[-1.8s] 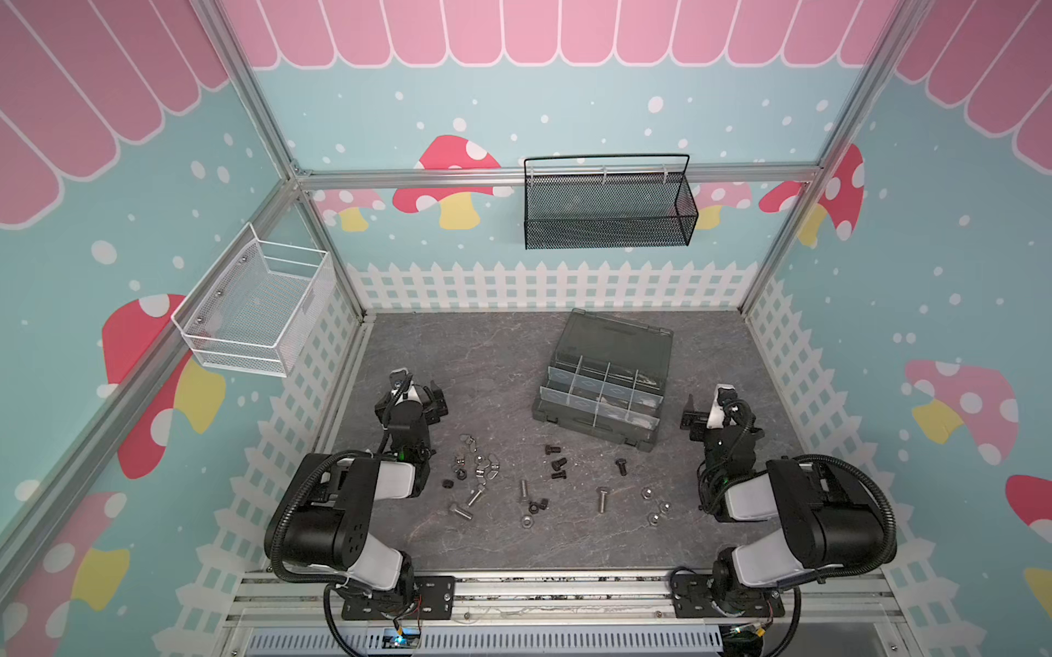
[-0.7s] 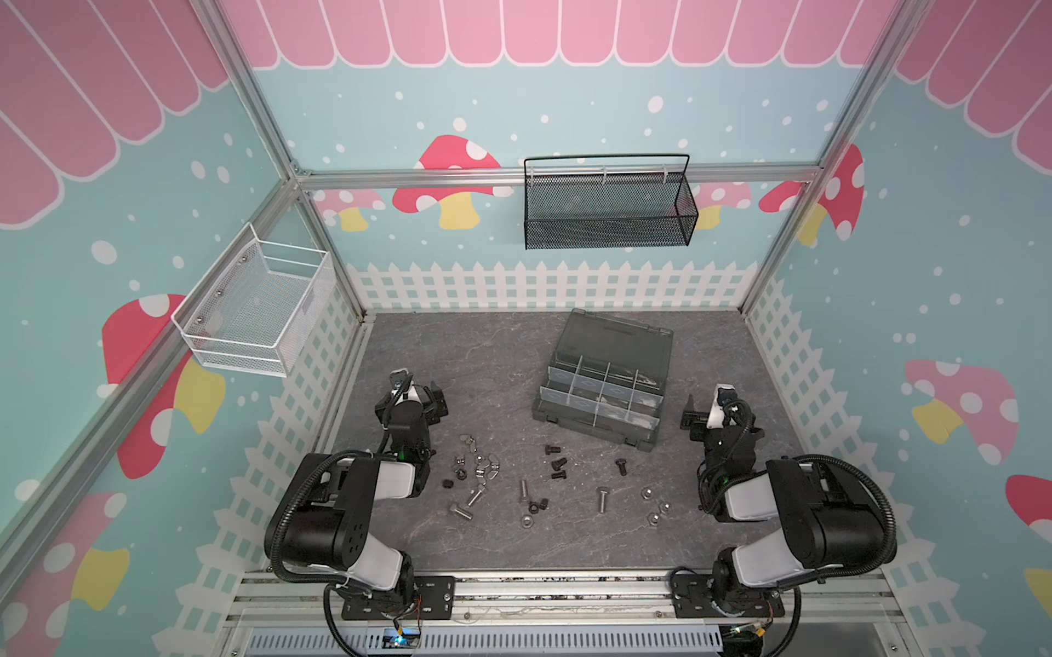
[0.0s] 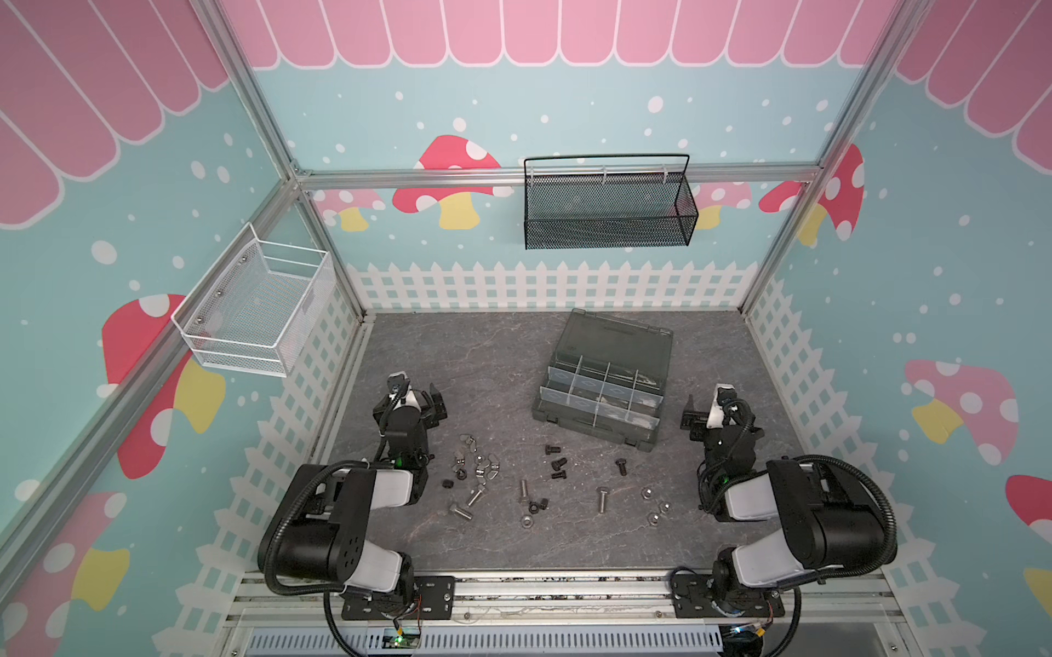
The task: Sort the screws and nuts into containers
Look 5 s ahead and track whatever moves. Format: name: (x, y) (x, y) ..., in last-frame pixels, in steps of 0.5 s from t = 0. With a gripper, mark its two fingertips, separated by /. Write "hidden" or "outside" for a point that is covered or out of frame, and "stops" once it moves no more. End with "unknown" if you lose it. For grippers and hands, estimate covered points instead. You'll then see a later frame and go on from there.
robot's left gripper: (391, 395)/(432, 386) (374, 389)/(418, 375) (412, 396)/(455, 388) (446, 418)/(487, 411) (437, 426)/(477, 414) (438, 430)/(477, 416) stops
robot's right gripper: (692, 397)/(735, 401) (701, 376)/(745, 383) (704, 385)/(747, 397) (650, 417)/(693, 420) (629, 459)/(658, 456) (617, 467)/(638, 464) (610, 466)/(626, 463) (609, 464)/(617, 462) (588, 428)/(597, 425) (588, 411)/(596, 408) (608, 413)/(616, 411)

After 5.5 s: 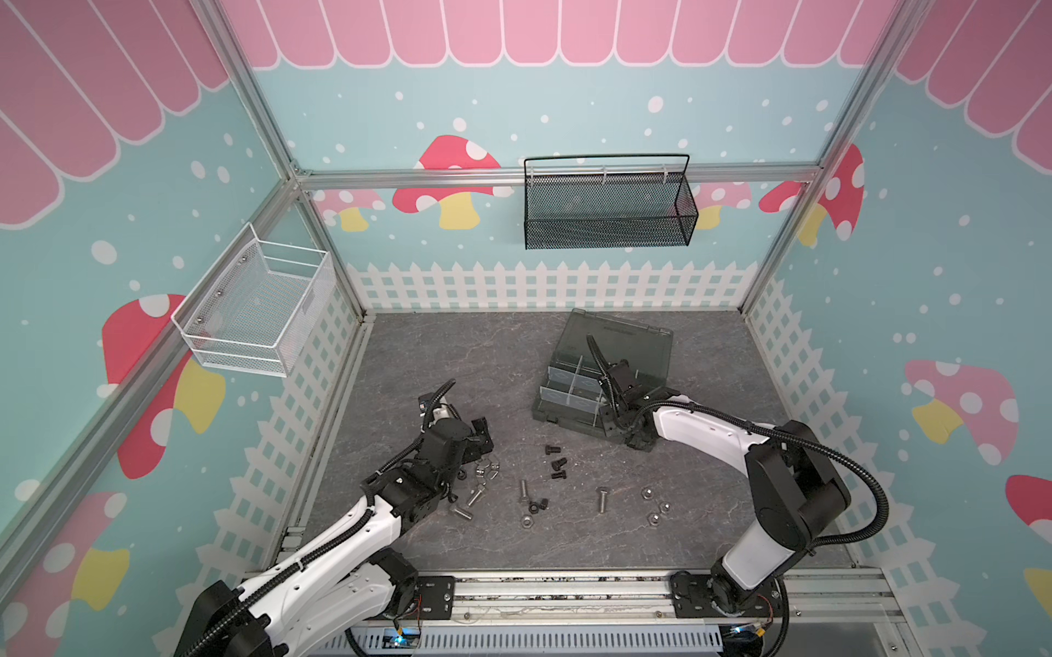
robot's right gripper: (611, 419)/(623, 416) (605, 415)/(623, 411) (574, 448)/(591, 441) (558, 464)/(575, 456) (548, 457)/(567, 446) (544, 449)/(562, 439) (547, 445)/(557, 439) (545, 449)/(556, 442) (550, 448)/(556, 444) (564, 422)/(571, 418) (623, 418)/(631, 416)

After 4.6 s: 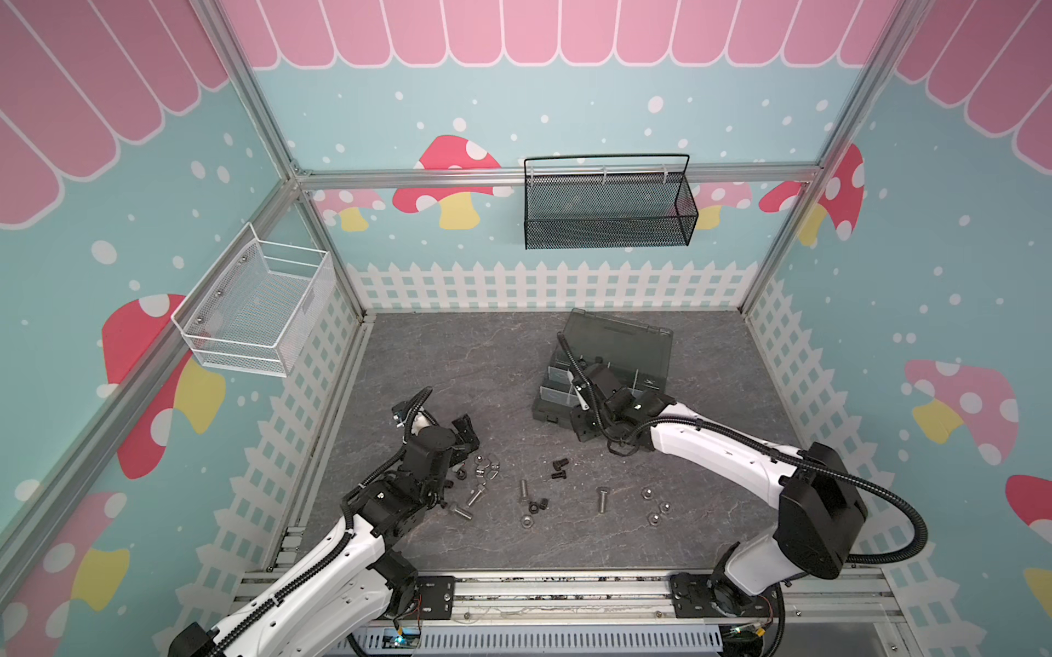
robot's right gripper: (577, 417)/(585, 413) (628, 418)/(636, 416) (631, 422)/(640, 420) (627, 422)/(643, 419) (584, 439)/(601, 433) (555, 468)/(579, 454) (552, 468)/(572, 456) (554, 469)/(570, 459) (555, 468)/(566, 462) (558, 465)/(569, 459) (571, 432)/(584, 426)

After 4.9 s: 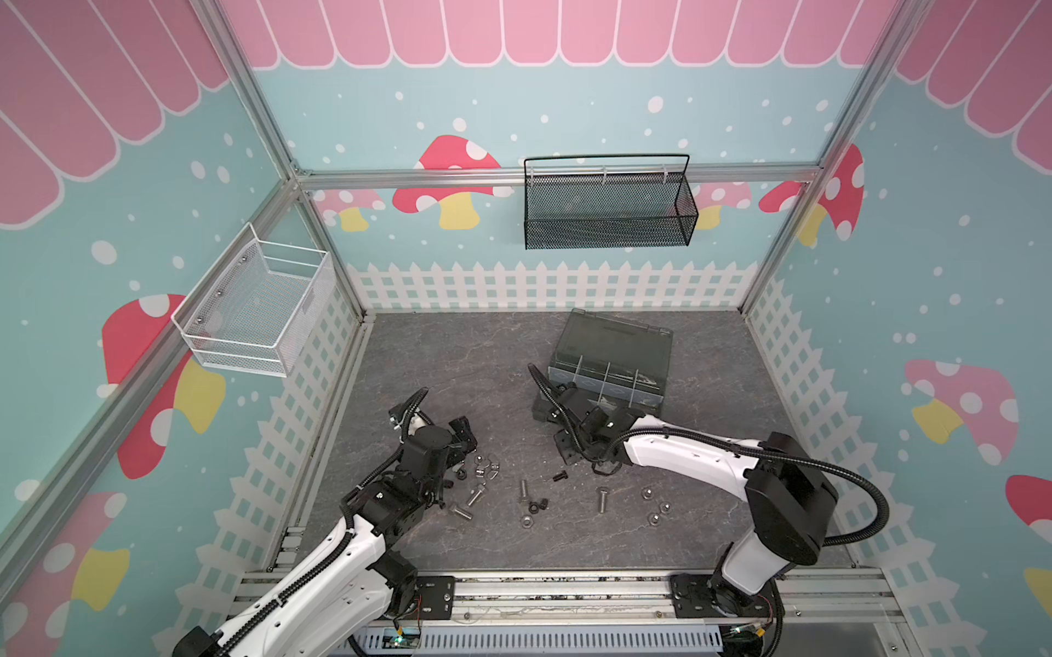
robot's right gripper: (564, 441)/(576, 435) (621, 418)/(634, 415) (633, 421)/(645, 419) (629, 428)/(645, 425) (626, 424)/(645, 420) (595, 455)/(614, 447) (574, 488)/(592, 476) (562, 484)/(579, 472) (558, 471)/(571, 463) (558, 474)/(569, 466) (560, 475)/(566, 471)

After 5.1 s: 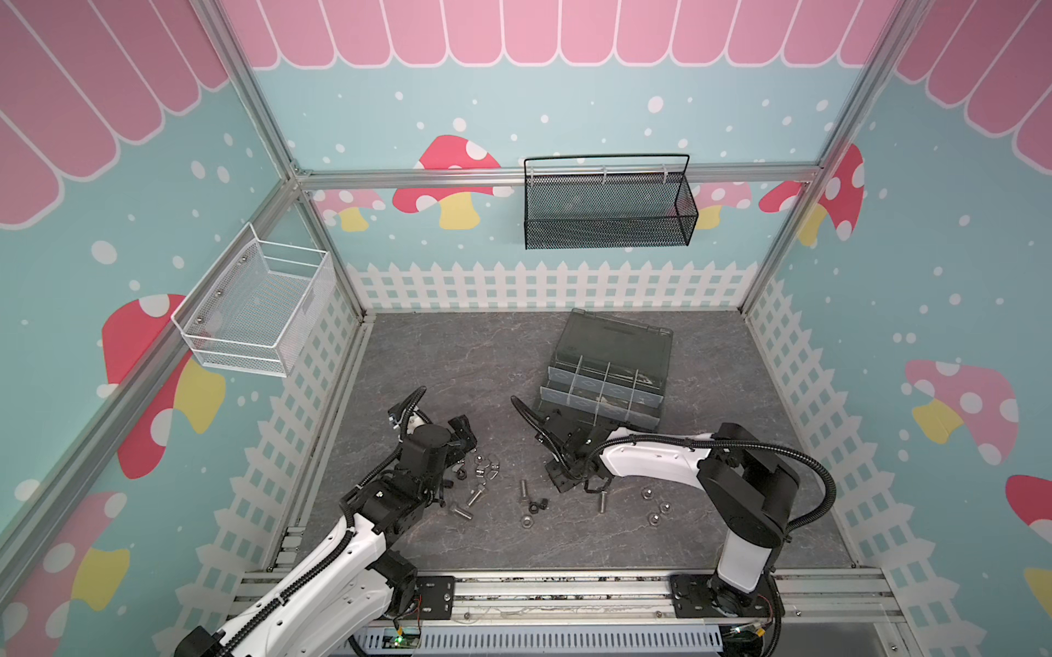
robot's left gripper: (430, 441)/(465, 419) (430, 441)/(465, 419) (430, 442)/(466, 420) (432, 443)/(468, 421) (431, 442)/(467, 420) (429, 442)/(464, 420) (437, 456)/(473, 435) (447, 505)/(486, 483) (446, 522)/(474, 506) (447, 524)/(468, 513) (451, 518)/(460, 513)
robot's right gripper: (560, 475)/(566, 471) (567, 464)/(573, 460) (601, 431)/(607, 429) (611, 423)/(618, 421) (609, 424)/(615, 422) (605, 424)/(619, 420) (603, 422)/(639, 412) (614, 418)/(653, 410) stops

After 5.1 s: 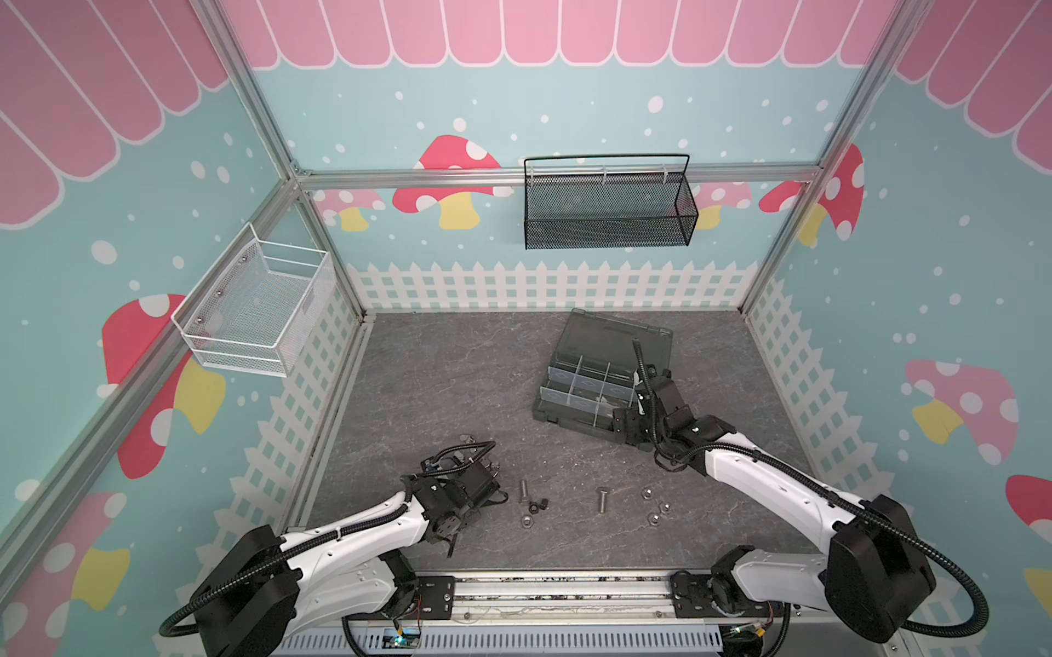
robot's left gripper: (452, 517)/(459, 513) (456, 511)/(460, 509) (475, 456)/(479, 454) (536, 402)/(539, 401) (570, 404)/(573, 403) (576, 406)/(580, 406) (578, 406)/(583, 405) (578, 404)/(588, 402) (566, 404)/(582, 400) (527, 398)/(563, 388) (482, 412)/(516, 394)
robot's right gripper: (615, 417)/(655, 413) (616, 417)/(656, 412) (614, 417)/(655, 413) (612, 421)/(651, 418) (615, 428)/(655, 426) (615, 436)/(654, 434) (601, 467)/(635, 459) (594, 488)/(623, 482) (596, 504)/(618, 499) (599, 512)/(614, 508) (600, 505)/(607, 503)

